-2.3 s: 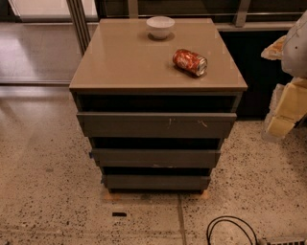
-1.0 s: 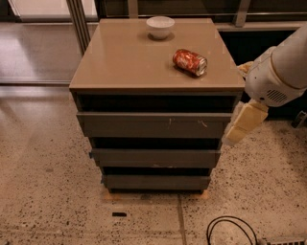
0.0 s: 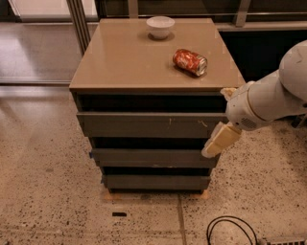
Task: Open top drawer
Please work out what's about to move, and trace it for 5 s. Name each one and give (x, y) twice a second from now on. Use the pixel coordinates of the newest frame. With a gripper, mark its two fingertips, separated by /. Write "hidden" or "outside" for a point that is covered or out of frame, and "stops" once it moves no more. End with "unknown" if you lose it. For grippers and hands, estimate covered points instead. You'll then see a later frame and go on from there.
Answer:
robot gripper: (222, 91)/(205, 155) (216, 94)/(202, 157) (202, 98)/(190, 158) (181, 105)/(172, 161) (173, 108)/(163, 162) (171, 106)/(159, 157) (165, 105)/(154, 154) (159, 106)/(151, 154) (158, 107)/(149, 154) stops

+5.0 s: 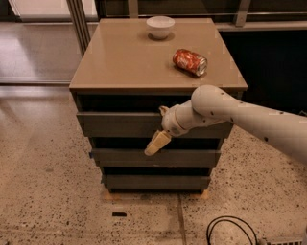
grey top drawer: (156, 124) (156, 128) (156, 129) (156, 130) (156, 133) (156, 135) (156, 136) (156, 138) stops
robot gripper: (160, 108)/(147, 153) (156, 114)/(146, 160) (155, 115)/(145, 162) (153, 117)/(144, 167) (151, 122)/(144, 172) (149, 126)/(144, 177) (148, 128)/(142, 180) (147, 132)/(142, 183) (147, 134)/(141, 184) (148, 133)/(144, 185) (149, 139)/(147, 194)

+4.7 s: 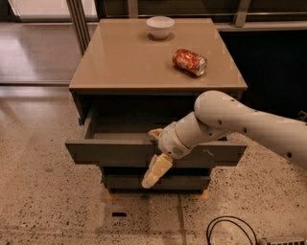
grey top drawer: (156, 139) (156, 140) (156, 140) (156, 140) (156, 141) (156, 143) (156, 145) (156, 146) (156, 148) stops
robot gripper: (149, 133)/(145, 186) (149, 139)/(147, 193) (150, 136)/(148, 191) (152, 136)/(149, 189) (152, 139)/(148, 195) (152, 142)/(149, 197) (152, 145)/(149, 200) (151, 148)/(150, 205) (150, 153)/(153, 213) (150, 157)/(154, 218) (148, 156)/(152, 215)

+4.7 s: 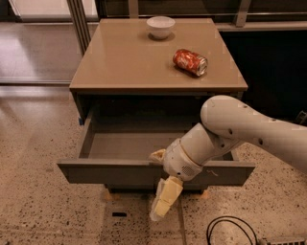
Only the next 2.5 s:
grey top drawer: (156, 150) (156, 150) (156, 153) (156, 158) (156, 162) (156, 166)
robot gripper: (150, 157)/(154, 218) (148, 155)/(151, 213) (147, 160)/(151, 218) (147, 169)/(152, 228) (145, 178)/(153, 238) (144, 185)/(154, 243)

